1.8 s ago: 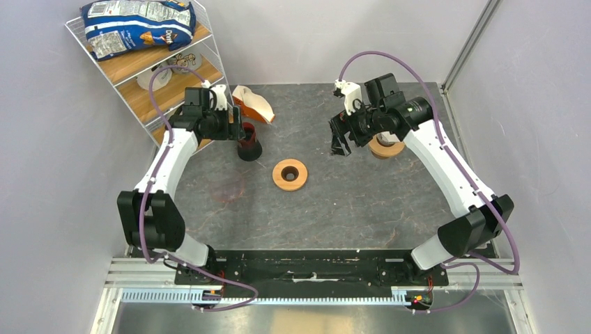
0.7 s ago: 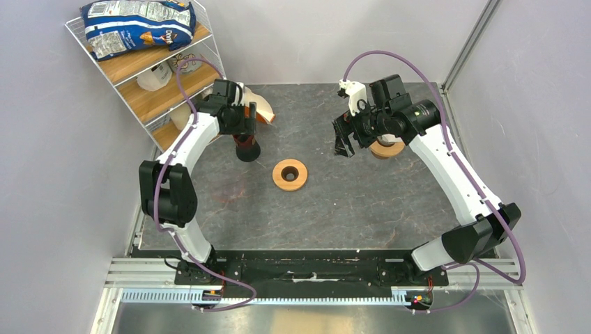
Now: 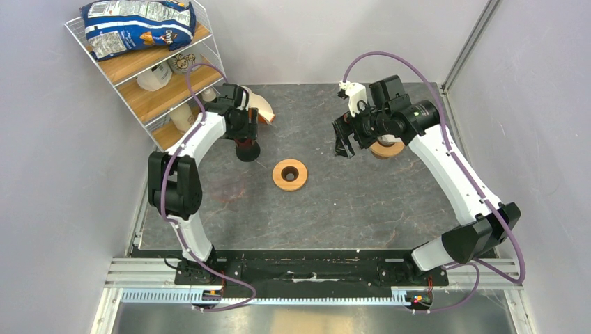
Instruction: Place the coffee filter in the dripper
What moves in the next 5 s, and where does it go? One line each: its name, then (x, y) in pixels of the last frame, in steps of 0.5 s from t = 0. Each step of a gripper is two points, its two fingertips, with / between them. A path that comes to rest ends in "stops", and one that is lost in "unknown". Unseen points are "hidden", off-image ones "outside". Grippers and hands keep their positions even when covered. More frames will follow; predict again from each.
dark red glass carafe: (247, 144) (256, 140) (282, 173) (308, 204) stops
wooden ring holder: (290, 174) (290, 174) (290, 174) (290, 174) (290, 174) (290, 174) (290, 174) (289, 171) (286, 157) (290, 154) (306, 184)
robot's left gripper: (234, 138)/(254, 138) (249, 132)/(267, 137) (300, 178)/(312, 196) (304, 189)/(313, 208) (305, 186)/(316, 208) (267, 139)/(282, 147) (269, 160)/(281, 161) (279, 171)/(283, 170) (275, 152)/(275, 152) (279, 160)/(279, 160) (293, 179)/(293, 179)
robot's right gripper: (336, 152)/(354, 139) (337, 153)/(355, 140) (352, 132)/(375, 124) (362, 124)/(386, 118) (361, 124)/(385, 118) (358, 128)/(381, 121) (359, 134)/(381, 128) (359, 135)/(382, 130) (359, 134)/(381, 128) (348, 152)/(366, 148) (344, 159)/(360, 155)

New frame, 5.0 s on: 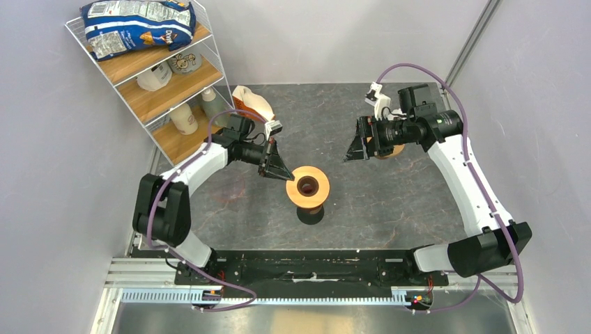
clear glass dripper cone: (229, 190) (229, 190) (229, 190) (229, 190) (229, 190) (229, 190) (229, 190) (229, 190) (229, 190) (233, 173) (281, 167)
robot's left gripper: (293, 179)/(293, 179) (297, 182)/(297, 182) (295, 186)/(297, 184) (287, 186)/(295, 181) (286, 196)/(291, 194) (291, 197)/(294, 196) (274, 182)/(286, 181) (196, 179)/(215, 176) (207, 192)/(217, 191) (219, 177)/(219, 177) (275, 167)/(275, 167)
robot's right gripper: (344, 158)/(360, 155) (344, 158)/(360, 155) (345, 159)/(361, 155) (342, 163)/(358, 157) (338, 169)/(353, 160) (339, 169)/(354, 160) (339, 169)/(354, 160) (338, 168)/(354, 159) (338, 165)/(355, 155) (341, 157)/(360, 147) (346, 153)/(367, 143)

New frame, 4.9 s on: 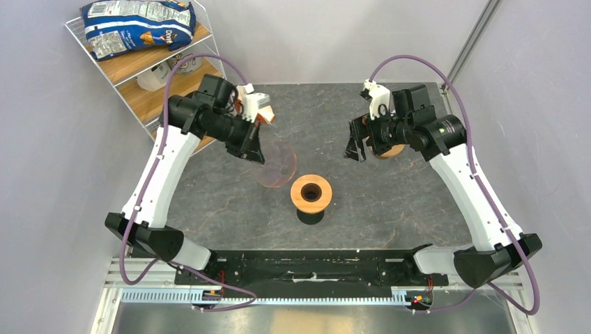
clear glass dripper cone: (275, 165) (304, 176) (311, 180) (312, 182) (313, 185) (313, 186) stops
robot's left gripper: (264, 161)/(264, 161) (293, 174)/(293, 174) (298, 177)/(298, 177) (299, 181)/(299, 181) (300, 183)/(300, 183) (299, 184)/(299, 184) (298, 185)/(298, 185) (298, 186)/(298, 186) (298, 186)/(298, 186) (298, 188)/(301, 189) (301, 186)/(304, 187)
robot's right gripper: (345, 154)/(366, 143) (348, 155)/(369, 144) (342, 166)/(361, 159) (333, 172)/(348, 171) (330, 183)/(336, 182) (331, 183)/(331, 183) (329, 185)/(329, 185) stops

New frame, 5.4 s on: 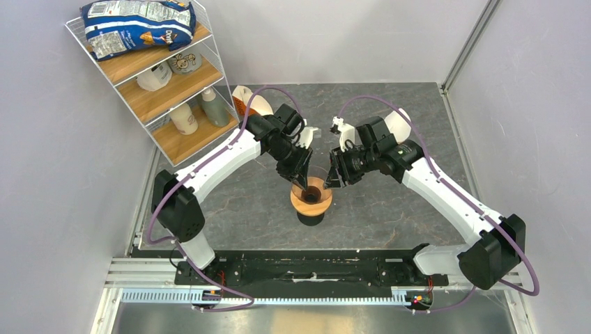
robot's left gripper: (303, 187)/(306, 188) (298, 183)/(310, 187) (296, 178)/(307, 182) (295, 177)/(297, 178) (298, 180)/(298, 180) (298, 180)/(298, 180) (296, 180)/(302, 181) (289, 158)/(304, 161) (263, 102)/(272, 116) (244, 98)/(244, 105) (248, 102)/(247, 108)
robot's right gripper: (325, 187)/(331, 183) (325, 189)/(335, 184) (325, 187)/(335, 182) (329, 184)/(332, 183) (329, 183)/(330, 182) (329, 183)/(330, 182) (327, 185)/(334, 182) (319, 178)/(337, 168) (331, 147)/(352, 137) stops

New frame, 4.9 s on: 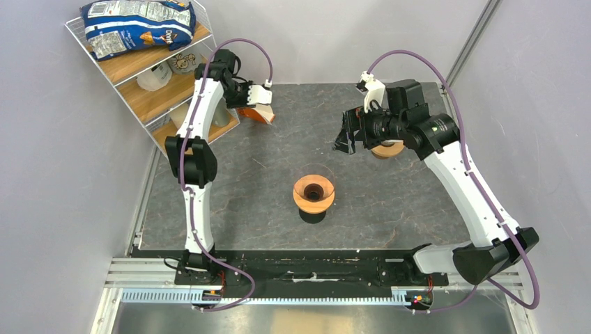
white paper coffee filter: (256, 102) (256, 102) (256, 102) (256, 102) (256, 102) (262, 92) (276, 117) (292, 155) (300, 173) (302, 175) (304, 178)
robot's left gripper: (245, 102)/(245, 107) (250, 107)/(250, 111) (251, 105)/(250, 109) (251, 108)/(251, 110) (251, 106)/(251, 106) (254, 91)/(254, 91) (260, 94)/(260, 94) (280, 153)/(280, 153) (292, 172)/(292, 172) (296, 174)/(296, 174) (296, 163)/(289, 180)
robot's right gripper: (334, 146)/(354, 138) (334, 146)/(355, 138) (334, 145)/(355, 138) (334, 145)/(354, 138) (334, 145)/(354, 138) (332, 141)/(352, 134) (333, 120)/(352, 107) (325, 136)/(332, 114) (314, 158)/(312, 141) (311, 182)/(304, 169) (306, 178)/(306, 178)

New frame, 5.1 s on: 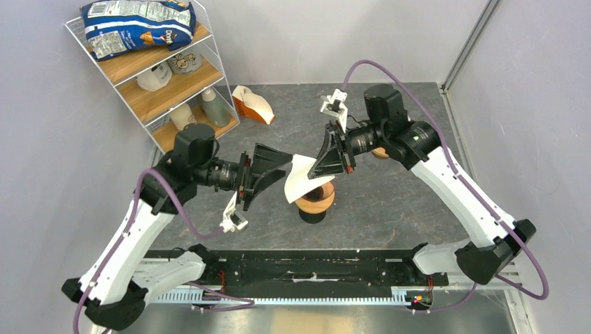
white paper coffee filter: (305, 178) (314, 139) (312, 138) (312, 140) (313, 150) (315, 162) (316, 160) (316, 163) (315, 170) (315, 174) (314, 175)
robot's left gripper: (292, 159)/(285, 174) (259, 70)/(269, 104) (295, 129)/(295, 149) (305, 147)/(305, 147) (300, 158)/(300, 158) (304, 154)/(304, 154) (305, 151)/(305, 151) (291, 148)/(291, 155) (295, 152)/(294, 160) (296, 156)/(295, 164) (298, 160)/(297, 164)
robot's right gripper: (308, 174)/(308, 174) (320, 139)/(320, 139) (315, 134)/(315, 134) (315, 140)/(315, 139) (315, 165)/(320, 142) (314, 161)/(314, 161) (315, 159)/(316, 151) (316, 161)/(316, 161) (315, 169)/(315, 169) (314, 172)/(314, 172) (314, 174)/(314, 174)

